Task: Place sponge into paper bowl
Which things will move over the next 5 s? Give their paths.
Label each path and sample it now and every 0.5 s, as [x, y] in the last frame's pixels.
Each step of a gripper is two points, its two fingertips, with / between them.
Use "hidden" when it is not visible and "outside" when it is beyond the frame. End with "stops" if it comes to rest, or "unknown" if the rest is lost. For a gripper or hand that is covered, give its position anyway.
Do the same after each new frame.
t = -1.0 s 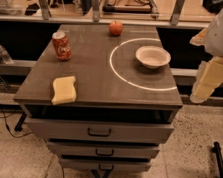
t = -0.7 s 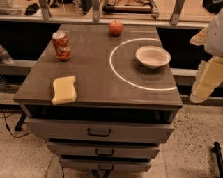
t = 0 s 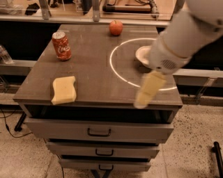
yellow sponge: [64, 90] [64, 90] [64, 90] [64, 90] [64, 90] [64, 90] [63, 91] [64, 91] [65, 90] [68, 68] [68, 51]
robot gripper: [139, 106]/[150, 53] [113, 108]/[120, 59] [108, 110]/[114, 62] [87, 116]/[95, 69] [66, 120]/[74, 73] [57, 111]/[63, 76] [53, 104]/[57, 81] [54, 101]/[59, 82] [55, 99]/[60, 82] [57, 76]/[62, 60] [56, 57]/[60, 42]

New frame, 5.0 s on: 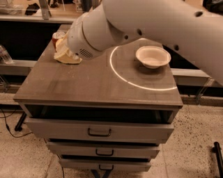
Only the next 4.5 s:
yellow sponge: [68, 51] [81, 40] [99, 29] [118, 25] [137, 25] [147, 32] [151, 41] [152, 48] [153, 54] [153, 54]
robot gripper: [56, 57]/[60, 42] [69, 46]/[74, 31] [89, 34]/[92, 21] [108, 30]/[112, 18] [128, 29]/[131, 19] [138, 37]/[142, 26] [142, 45]/[145, 35] [144, 54]/[148, 39] [147, 64]/[152, 33] [144, 60]/[152, 19]

